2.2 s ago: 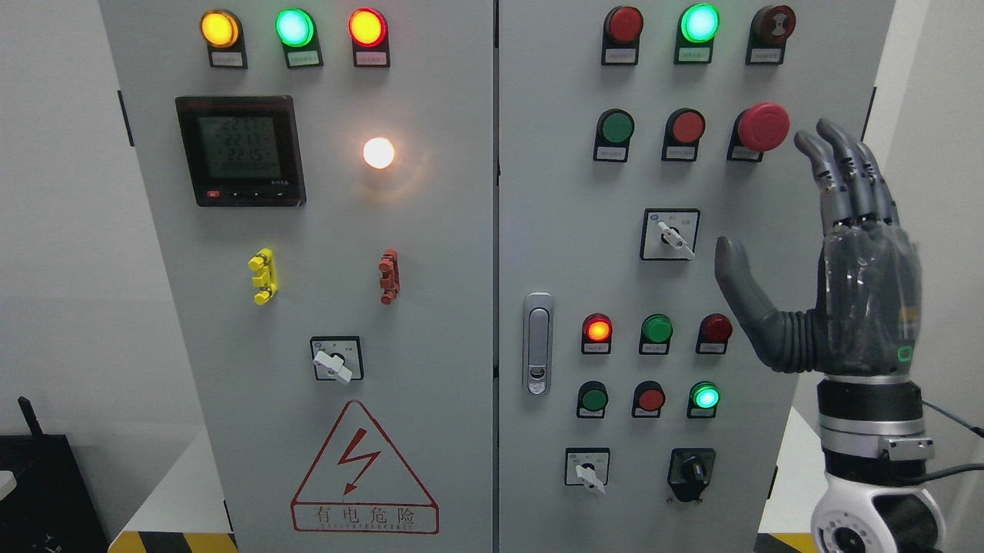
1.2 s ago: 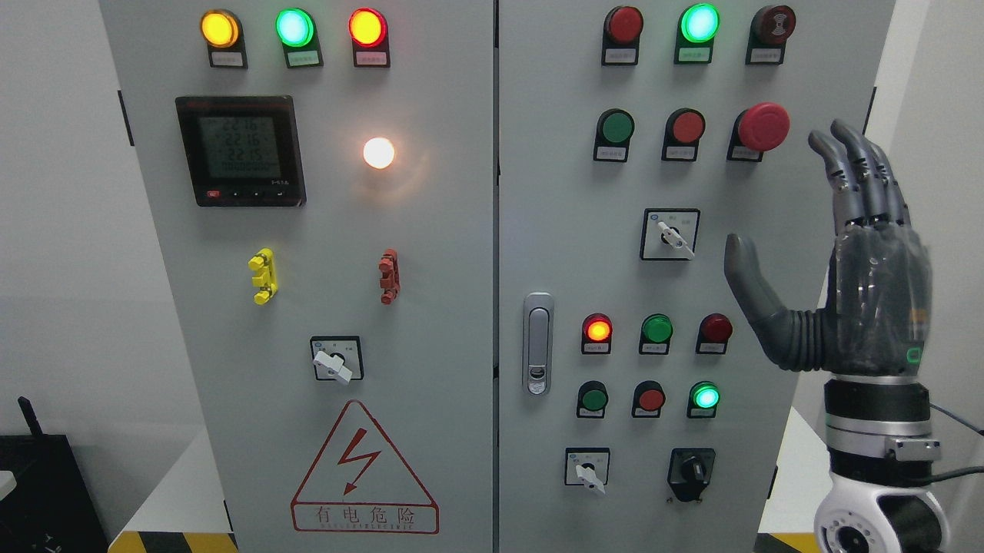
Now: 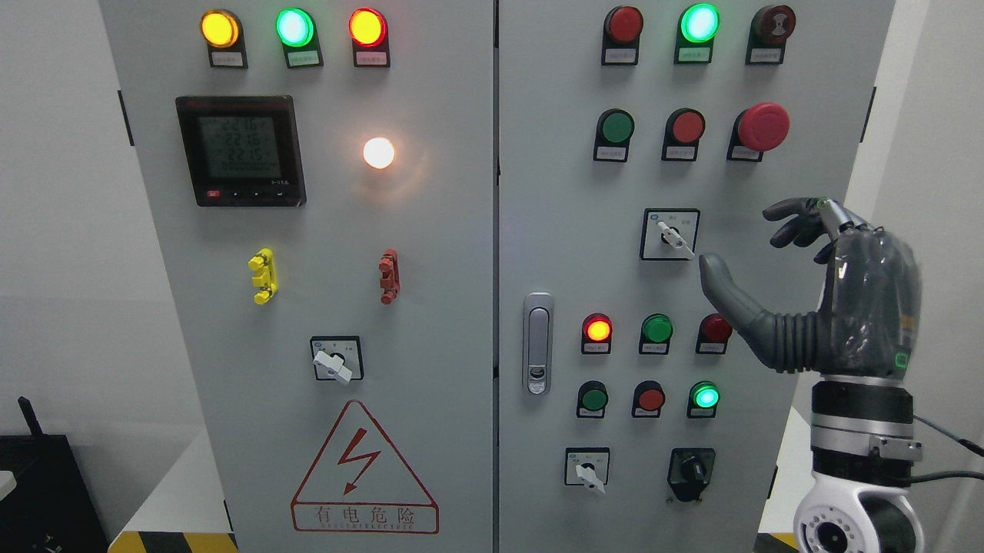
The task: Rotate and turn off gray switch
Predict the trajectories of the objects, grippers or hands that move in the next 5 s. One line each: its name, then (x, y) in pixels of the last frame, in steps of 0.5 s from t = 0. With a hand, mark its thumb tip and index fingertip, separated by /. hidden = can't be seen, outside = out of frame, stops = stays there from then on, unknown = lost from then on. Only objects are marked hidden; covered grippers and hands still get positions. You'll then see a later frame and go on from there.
five-fingered robot hand: (707, 257)/(766, 214) (693, 258)/(746, 236) (677, 258)/(725, 245) (664, 257)/(713, 243) (661, 257)/(709, 244) (658, 258)/(706, 246) (654, 256)/(701, 247) (649, 253)/(697, 247) (647, 249)/(693, 246) stops

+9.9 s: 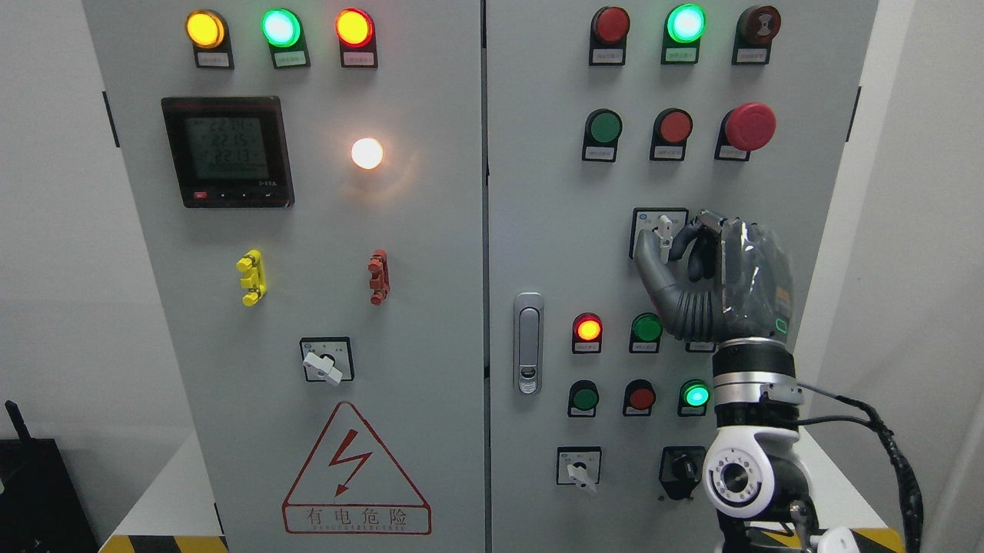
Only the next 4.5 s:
five-fingered robot hand: (643, 232)/(672, 257) (650, 229)/(675, 258) (650, 228)/(675, 258) (646, 228)/(676, 258) (649, 228)/(681, 255) (661, 236)/(693, 255) (673, 261)/(703, 260) (673, 328)/(704, 274) (673, 379)/(713, 281) (672, 399)/(721, 284)

